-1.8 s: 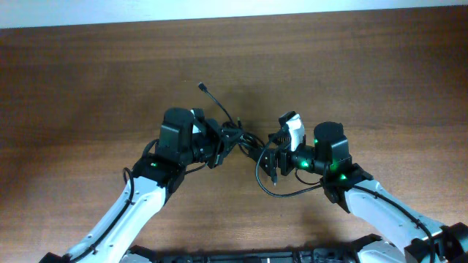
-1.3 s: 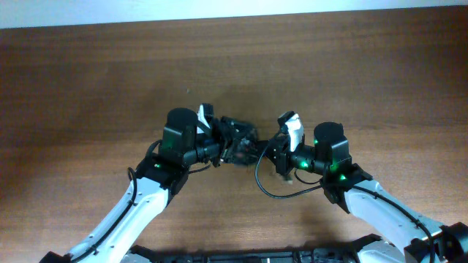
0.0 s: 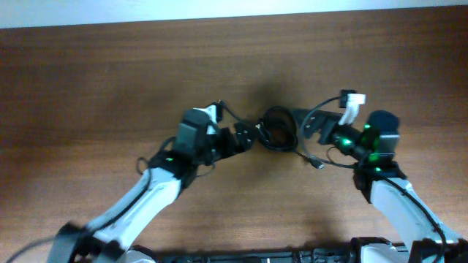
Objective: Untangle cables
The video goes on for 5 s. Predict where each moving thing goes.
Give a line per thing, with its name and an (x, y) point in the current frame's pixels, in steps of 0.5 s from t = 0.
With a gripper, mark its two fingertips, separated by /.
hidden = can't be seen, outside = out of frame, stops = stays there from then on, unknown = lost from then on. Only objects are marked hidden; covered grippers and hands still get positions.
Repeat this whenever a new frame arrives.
tangled black cable bundle: (276, 131) (277, 131) (280, 131) (264, 134) (258, 138) (258, 141) (250, 138) (222, 120) (247, 136) (249, 129) (243, 121)
robot's left gripper: (233, 142)/(258, 133) (262, 139)/(278, 132) (272, 134)/(273, 133) (253, 128)/(255, 129) (248, 140)/(250, 140) (260, 145)/(262, 146) (240, 136)/(242, 136) (215, 115)/(217, 115) (243, 135)/(244, 137) (249, 127)/(250, 129) (197, 102)/(199, 101)
robot's right gripper: (295, 110)/(312, 111) (312, 117)/(322, 120) (307, 132)/(315, 144) (274, 153)/(289, 149) (265, 150)/(279, 147) (269, 153)/(273, 152) (269, 154)/(270, 154) (276, 151)/(283, 149) (259, 151)/(270, 146) (261, 150)/(261, 150) (265, 165)/(265, 165)

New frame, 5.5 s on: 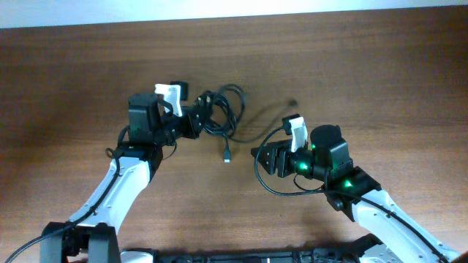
tangled black cable bundle: (227, 115) (248, 131) (252, 137) (254, 139) (237, 128) (234, 127) (238, 131) (238, 136) (238, 147) (241, 152) (242, 152)
robot's left gripper: (210, 111)/(212, 111) (237, 126)/(239, 127) (241, 130)/(243, 131) (246, 133)/(247, 135) (208, 119)/(210, 119) (224, 123)/(226, 125) (227, 122)/(228, 124) (226, 125)/(227, 127) (226, 135)/(227, 137) (235, 146)/(235, 149) (218, 128)/(229, 148)
robot's right gripper: (252, 150)/(266, 145) (252, 148)/(264, 143) (261, 143)/(268, 141) (264, 140)/(266, 139) (258, 147)/(258, 147) (252, 150)/(264, 147) (252, 151)/(264, 147) (251, 150)/(266, 146) (247, 151)/(269, 137) (245, 149)/(254, 137) (251, 140)/(252, 140)

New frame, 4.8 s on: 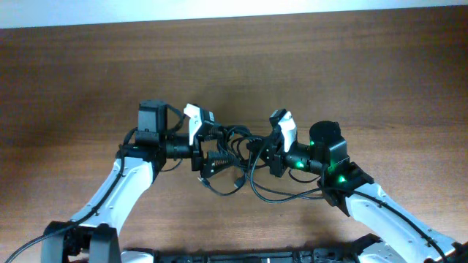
tangled black cable bundle: (241, 154) (246, 149) (246, 148) (249, 150) (249, 150) (249, 150) (249, 150) (251, 152) (244, 146) (238, 140) (239, 143)
robot's left gripper: (232, 133)/(237, 160) (209, 131)/(222, 141) (217, 131)/(226, 134) (230, 139)/(244, 137) (228, 139)/(240, 136) (230, 144)/(241, 141) (238, 145)/(249, 143) (244, 143)/(244, 143) (219, 111)/(219, 111) (173, 86)/(173, 86) (194, 100)/(194, 100)

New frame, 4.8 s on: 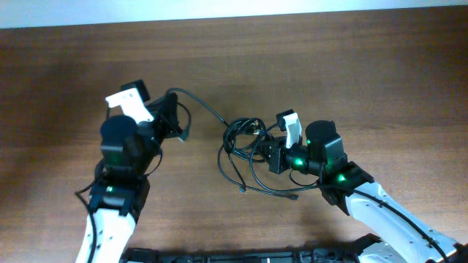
tangled black cable bundle: (239, 142) (240, 145) (241, 149) (242, 155) (241, 156) (241, 155) (238, 148) (227, 137) (227, 137) (239, 142) (224, 134)
robot's left gripper: (175, 95)/(175, 95) (223, 114)/(239, 121) (212, 132)/(223, 146) (228, 140)/(237, 153) (231, 145)/(232, 147) (231, 147)/(232, 148) (222, 142)/(224, 142) (206, 134)/(208, 134) (204, 134)/(206, 133) (225, 140)/(228, 141) (197, 130)/(200, 129)
robot's right gripper: (255, 145)/(255, 145) (253, 149)/(253, 149) (252, 150)/(252, 150) (246, 159)/(246, 159) (246, 159)/(246, 159) (244, 161)/(248, 158) (252, 152)/(261, 146) (272, 143)/(275, 140) (234, 153)/(240, 150) (235, 144)/(244, 142) (238, 139)/(238, 139)

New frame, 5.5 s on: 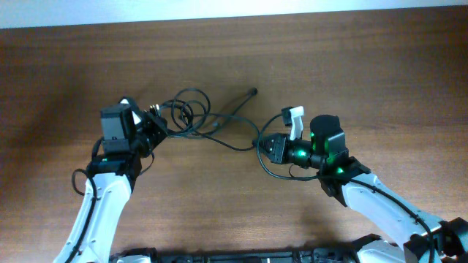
tangled black cable bundle: (197, 118) (207, 126) (234, 137) (211, 137) (193, 132) (206, 129) (230, 137) (234, 139) (241, 140) (245, 139) (238, 132)
robot's left gripper: (162, 123)/(163, 121) (177, 120)/(179, 119) (212, 124)/(215, 125) (215, 123)/(217, 124) (159, 136)/(160, 133) (189, 115)/(191, 115) (211, 125)/(213, 126) (217, 127)/(218, 128) (230, 128)/(231, 130) (240, 131)/(241, 132) (199, 124)/(201, 125)
robot's right gripper: (255, 142)/(255, 142) (252, 145)/(261, 145) (249, 141)/(258, 139) (245, 149)/(245, 149) (245, 150)/(246, 150) (247, 148)/(261, 145) (241, 150)/(253, 139) (241, 142)/(252, 144) (254, 123)/(260, 132) (259, 126)/(259, 126) (304, 92)/(304, 93)

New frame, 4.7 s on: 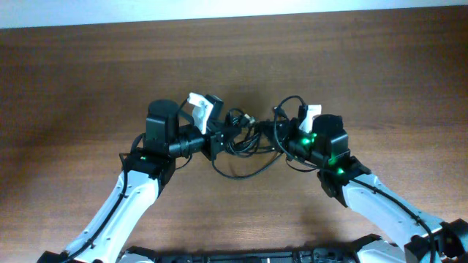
tangled black cable bundle: (247, 139) (232, 127) (230, 123) (243, 130) (248, 133) (249, 133) (251, 133) (252, 133) (251, 130) (245, 123) (242, 118)
robot's left gripper: (238, 128)/(239, 129) (185, 119)/(187, 119) (217, 114)/(218, 115) (235, 120)/(236, 121) (243, 126)/(245, 127) (225, 111)/(227, 112) (235, 120)/(237, 121) (243, 120)/(245, 121) (248, 124)/(250, 125) (252, 125)/(254, 126) (210, 121)/(212, 121)
robot's right gripper: (261, 124)/(261, 124) (319, 92)/(318, 94) (258, 121)/(260, 124) (245, 127)/(248, 131) (252, 126)/(256, 131) (248, 128)/(254, 136) (248, 124)/(252, 130) (249, 125)/(253, 132) (253, 124)/(257, 130) (257, 123)/(257, 123) (307, 95)/(307, 95)

